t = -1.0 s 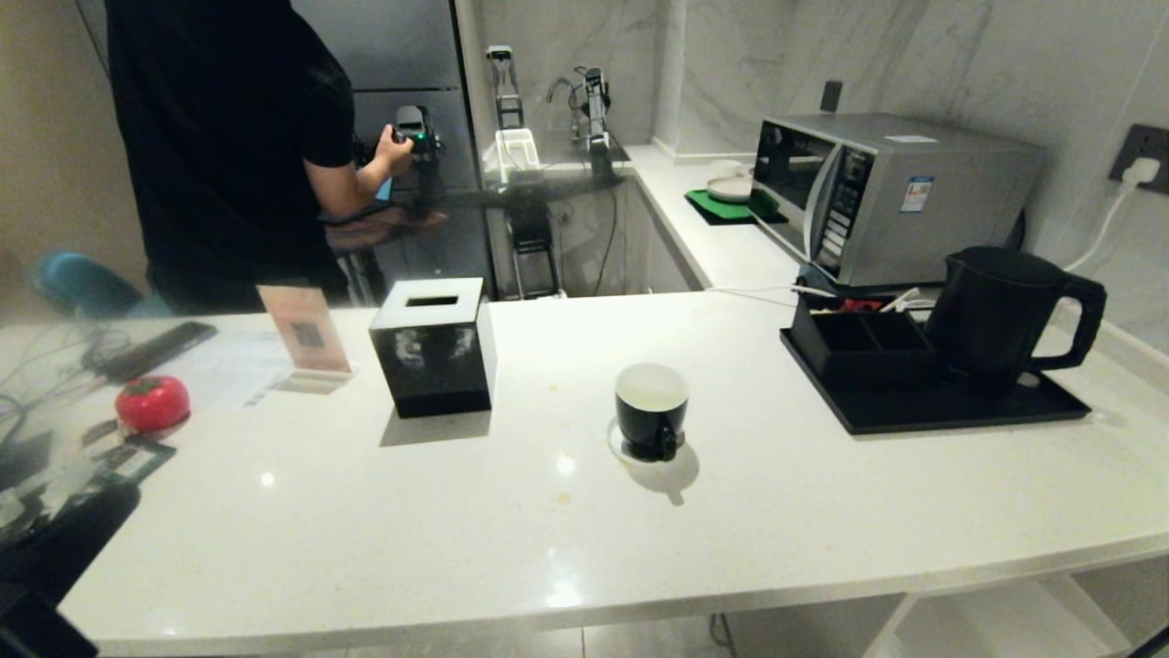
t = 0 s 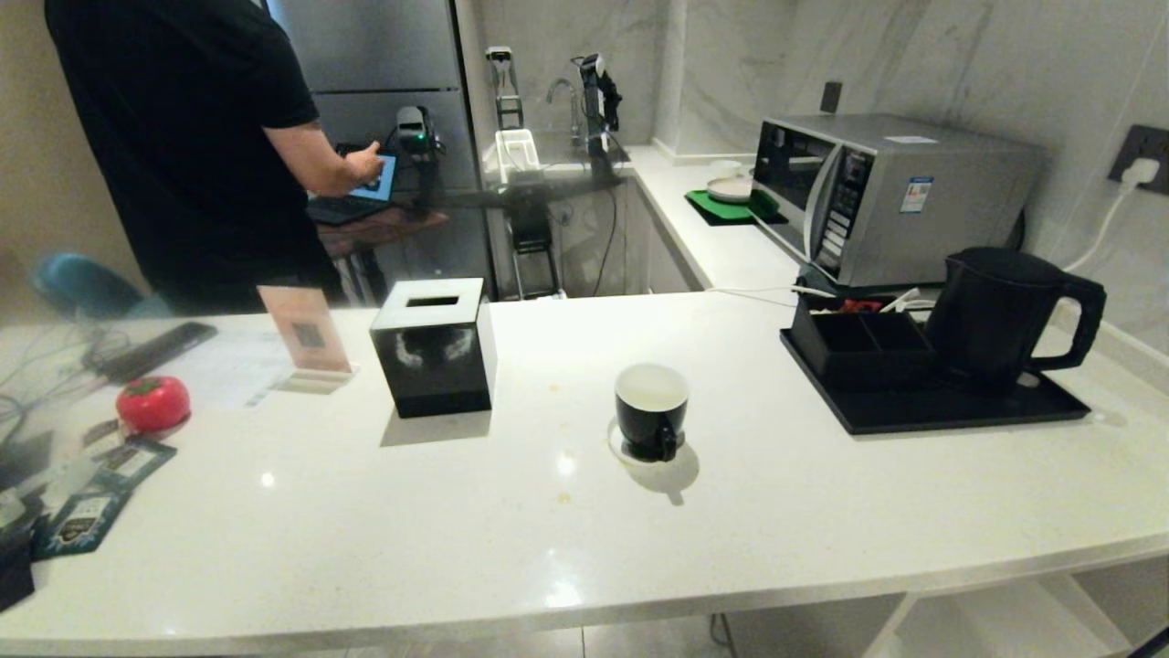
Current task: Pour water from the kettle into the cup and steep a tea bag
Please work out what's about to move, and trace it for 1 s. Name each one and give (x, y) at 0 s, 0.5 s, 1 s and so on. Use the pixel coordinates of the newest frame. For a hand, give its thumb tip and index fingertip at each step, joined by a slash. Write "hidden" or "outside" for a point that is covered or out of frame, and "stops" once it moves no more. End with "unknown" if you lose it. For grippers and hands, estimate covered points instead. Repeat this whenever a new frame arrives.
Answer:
human hand: (376, 143)/(384, 161) (371, 148)/(380, 166) (368, 177)/(377, 186)

